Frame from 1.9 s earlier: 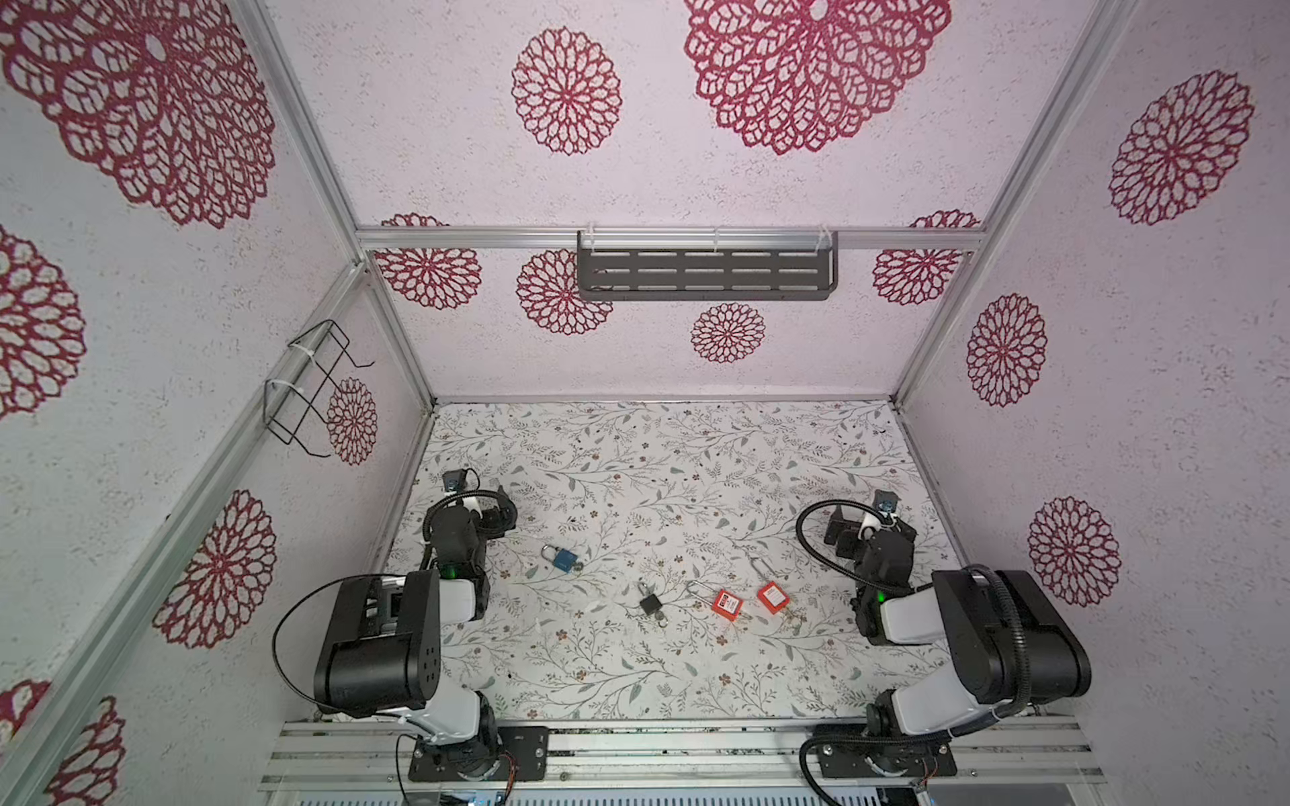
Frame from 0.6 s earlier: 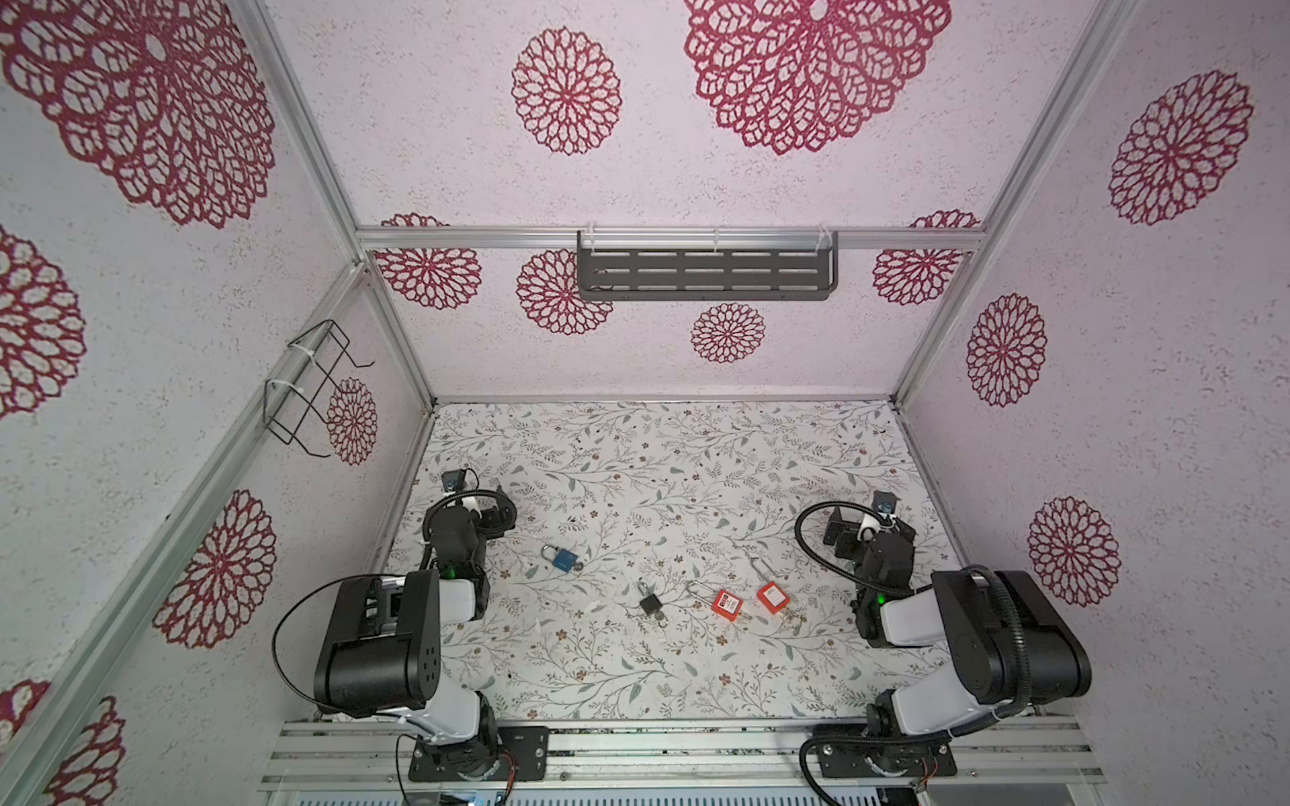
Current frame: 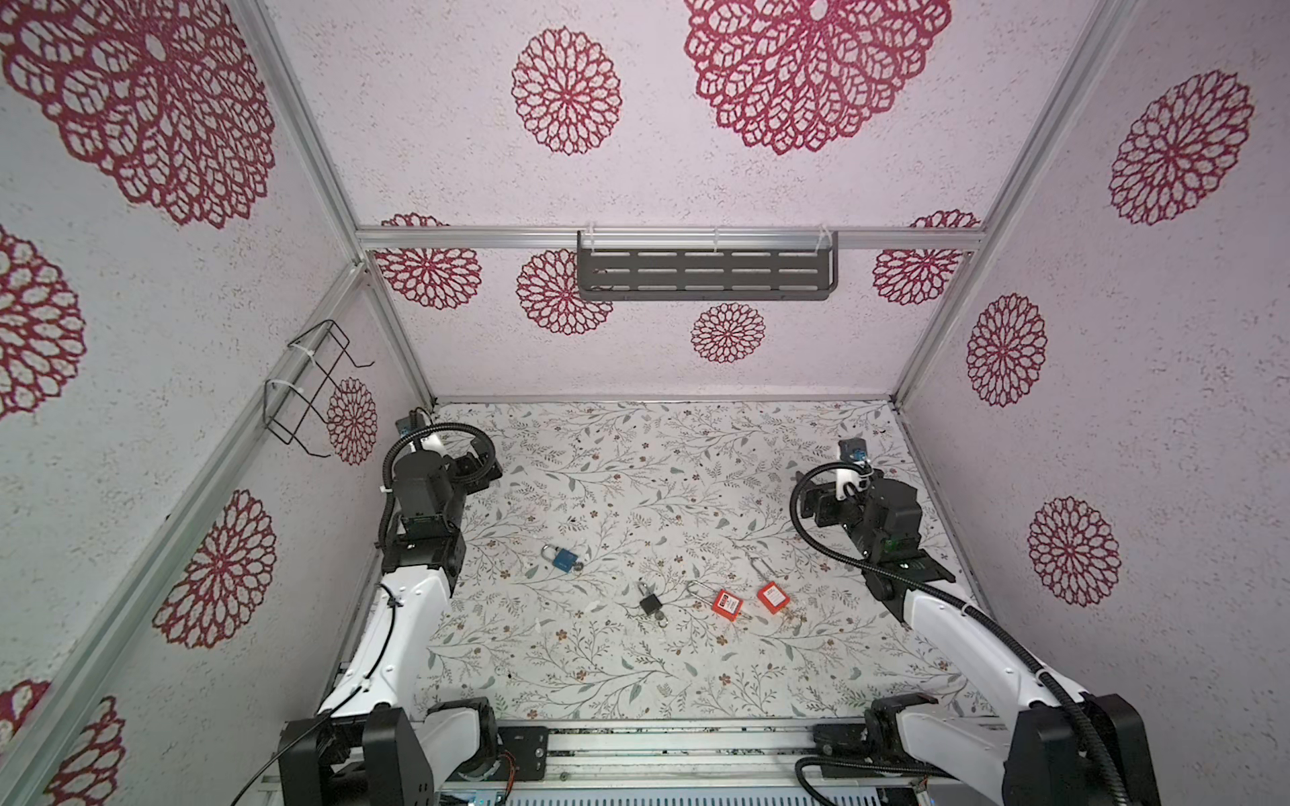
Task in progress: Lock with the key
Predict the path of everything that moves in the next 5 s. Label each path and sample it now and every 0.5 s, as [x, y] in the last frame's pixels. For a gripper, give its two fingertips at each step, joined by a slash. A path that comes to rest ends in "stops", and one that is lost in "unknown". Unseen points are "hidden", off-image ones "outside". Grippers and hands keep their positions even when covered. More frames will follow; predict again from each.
red padlock: [770, 592] [770, 592] [770, 592] [770, 592] [770, 592] hidden hidden hidden hidden [723, 517] [711, 512]
robot's left gripper: [434, 456]/[485, 437] [501, 484]/[549, 473] [525, 482]/[573, 476] [533, 485]/[582, 482] [540, 480]/[589, 481] [547, 482]/[596, 484] [552, 476]/[601, 480] [555, 476]/[604, 481] [582, 459]/[627, 486] [637, 452]/[651, 492] [654, 462]/[663, 502]
robot's right gripper: [799, 475]/[845, 466] [771, 535]/[806, 521] [763, 578]/[795, 568] [761, 597]/[794, 587] [760, 601]/[791, 591] [759, 600]/[786, 591] [762, 605]/[786, 598] [763, 605]/[783, 599] [751, 553]/[769, 544] [729, 532]/[740, 514] [722, 526]/[728, 503]

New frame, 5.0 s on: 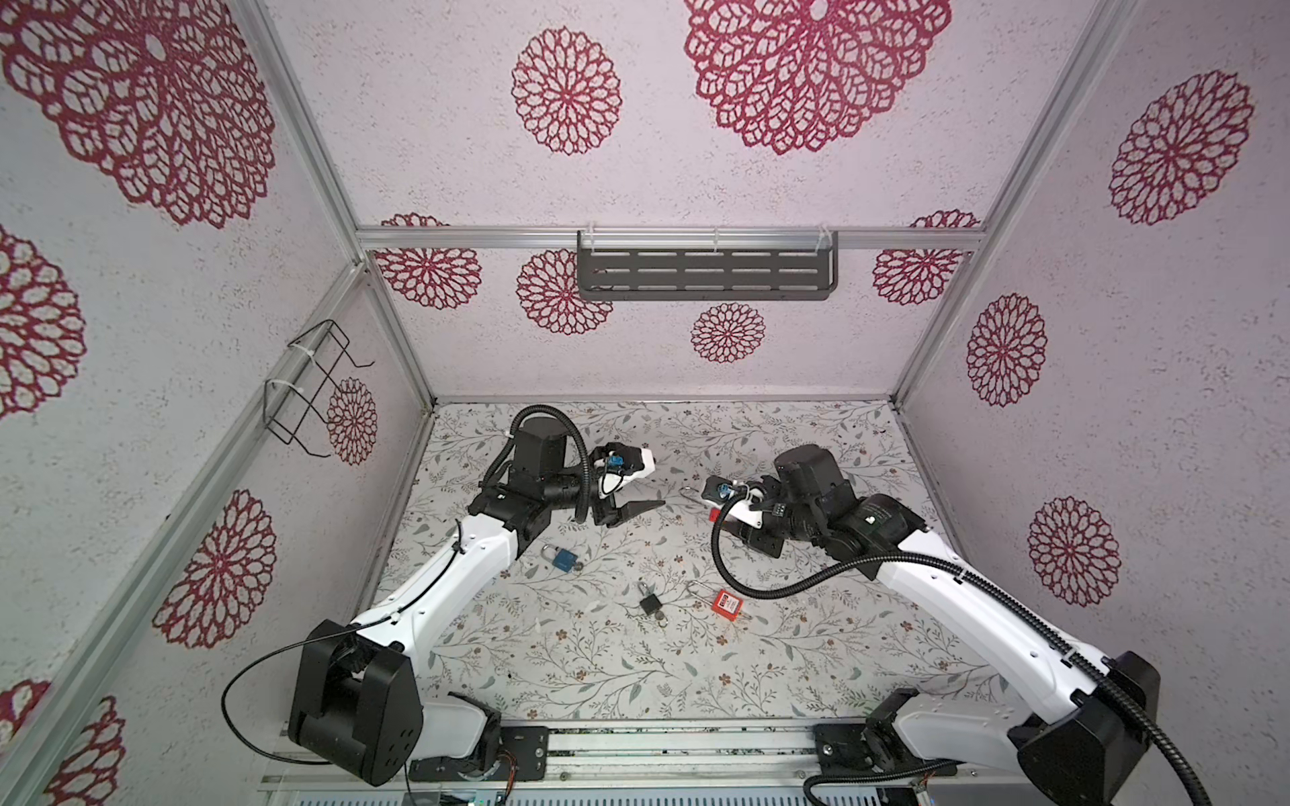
red padlock: [712, 512] [707, 517] [706, 518] [707, 511] [711, 505] [713, 499] [715, 496] [716, 491] [717, 486] stops
robot's left gripper: [653, 462]/[662, 502] [664, 479]/[670, 505] [675, 496]/[677, 509] [677, 503]/[678, 509] [681, 506]/[682, 508] [687, 502]/[688, 504] [691, 498]/[692, 500] [694, 490]/[695, 492] [694, 487]/[694, 490] stops
robot's right gripper: [722, 525]/[728, 503] [715, 528]/[720, 505] [712, 527]/[718, 504] [712, 528]/[718, 505] [716, 524]/[722, 501] [719, 515]/[726, 493] [719, 510]/[727, 489] [721, 499]/[729, 478] [721, 492]/[729, 472] stops

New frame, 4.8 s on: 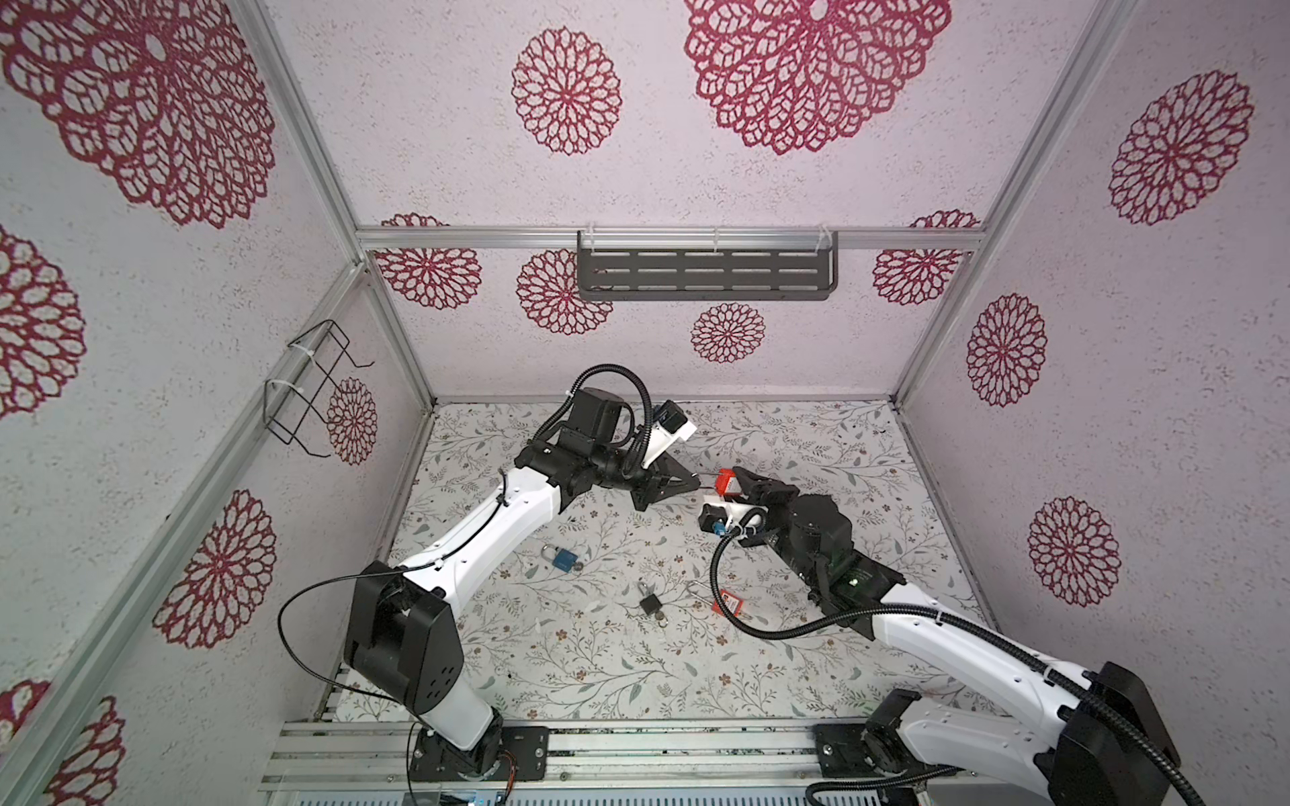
red padlock: [722, 482] [723, 479] [727, 481] [726, 474] [713, 458] [706, 459] [708, 459] stops
robot's left gripper: [699, 484]/[700, 486] [707, 483]/[708, 484] [707, 482]/[708, 484] [693, 470]/[693, 472] [683, 458]/[683, 461] [679, 457]/[679, 459] [679, 458]/[679, 460] [681, 460]/[681, 462] stops
robot's right gripper: [725, 490]/[733, 471] [723, 486]/[732, 467] [724, 486]/[732, 467] [734, 494]/[756, 449] [766, 507]/[789, 471] [760, 488]/[770, 471] [751, 480]/[757, 468] [748, 476]/[752, 467] stops

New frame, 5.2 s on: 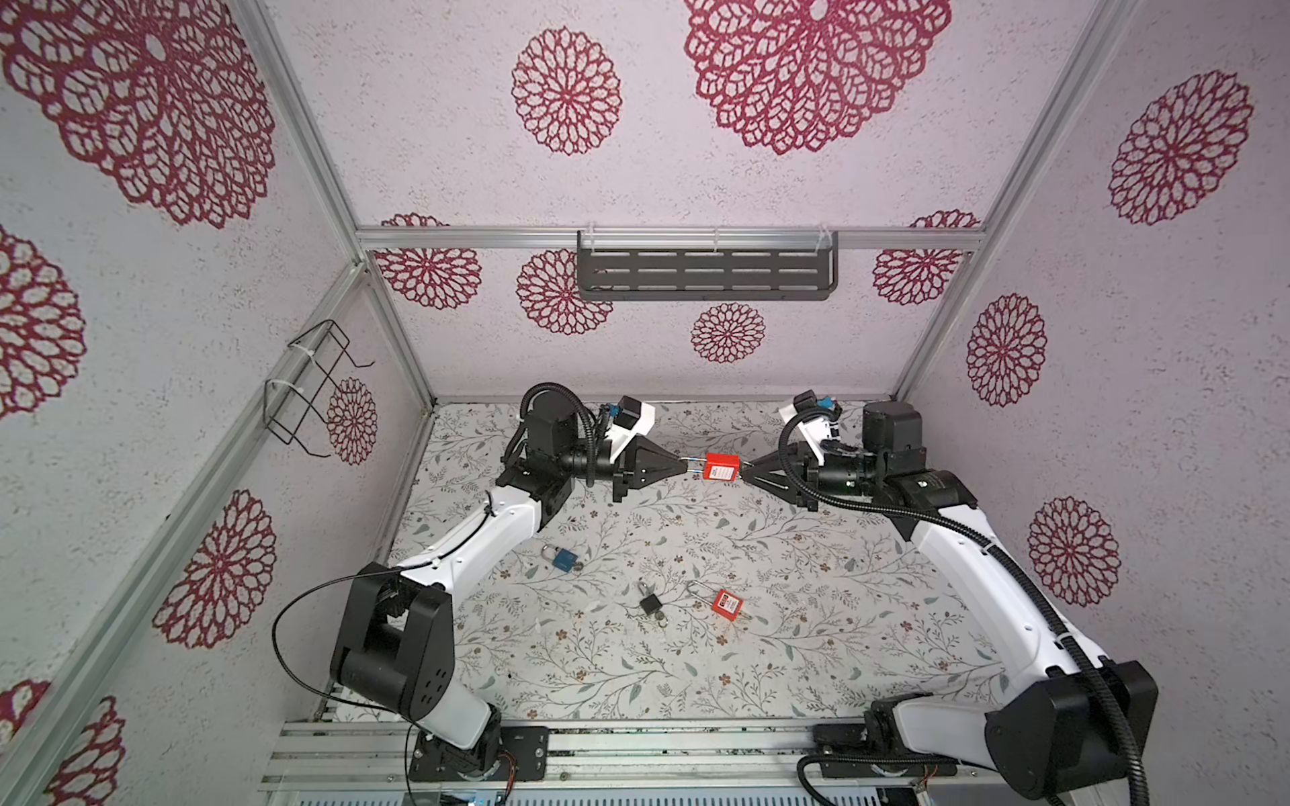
red padlock: [716, 465] [717, 467] [720, 467] [721, 469] [720, 472] [717, 480] [718, 489] [720, 494] [719, 495] [716, 502] [714, 506]
small silver key: [746, 469] [747, 471] [750, 473] [751, 475] [750, 478] [747, 487] [748, 496] [750, 500] [749, 501] [746, 508] [745, 513]
robot's left gripper: [686, 465]/[686, 467] [687, 466]/[687, 469] [690, 460]/[690, 462] [693, 469]/[693, 471] [692, 469]/[693, 471] [690, 477]/[690, 479] [692, 484]/[692, 487] [694, 486]/[694, 489] [693, 488]/[693, 491] [689, 492]/[689, 495] [686, 497]/[686, 500]
robot's right gripper: [743, 475]/[745, 469] [744, 480]/[747, 472] [747, 480]/[750, 470] [745, 484]/[748, 476] [751, 499]/[765, 467] [749, 486]/[755, 467] [748, 501]/[751, 487] [745, 504]/[747, 494] [745, 506]/[746, 501] [744, 511]/[744, 510] [743, 516]/[743, 515]

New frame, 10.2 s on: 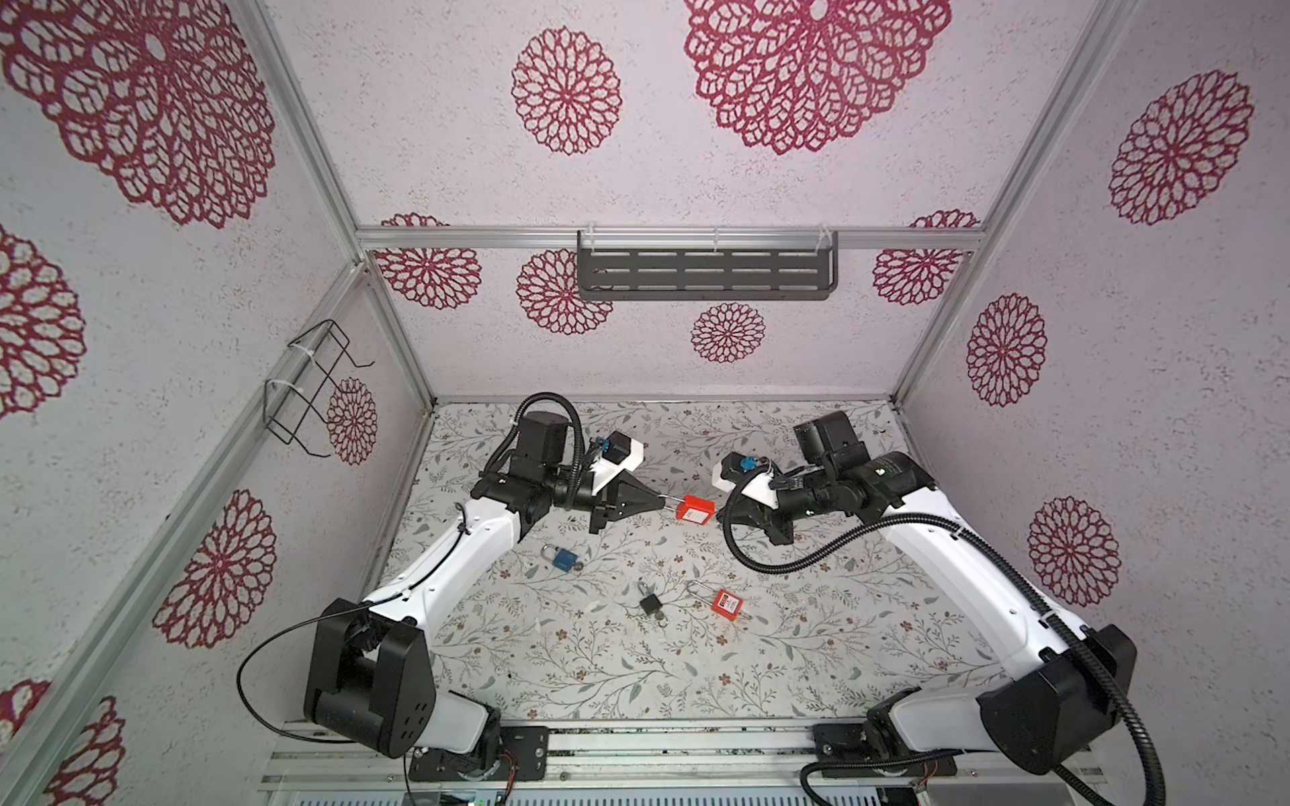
red padlock: [689, 510] [682, 507] [674, 496] [676, 501] [678, 517] [685, 528] [692, 539] [695, 548] stops
robot's left gripper: [661, 500]/[661, 502] [659, 505]/[659, 507] [647, 491]/[647, 494] [648, 486]/[649, 488] [660, 504]/[660, 506] [675, 514]/[676, 516] [684, 524]/[684, 525] [688, 534]/[688, 535] [690, 524]/[691, 533] [691, 509]/[695, 519] [645, 458]/[657, 471]
robot's right gripper: [722, 518]/[722, 517] [721, 527]/[721, 526] [744, 533]/[744, 532] [763, 532]/[764, 531] [774, 515]/[775, 515] [779, 522]/[779, 522] [776, 530]/[777, 530] [773, 534]/[774, 534] [767, 546]/[768, 546] [766, 547]/[767, 546] [746, 559]/[747, 559]

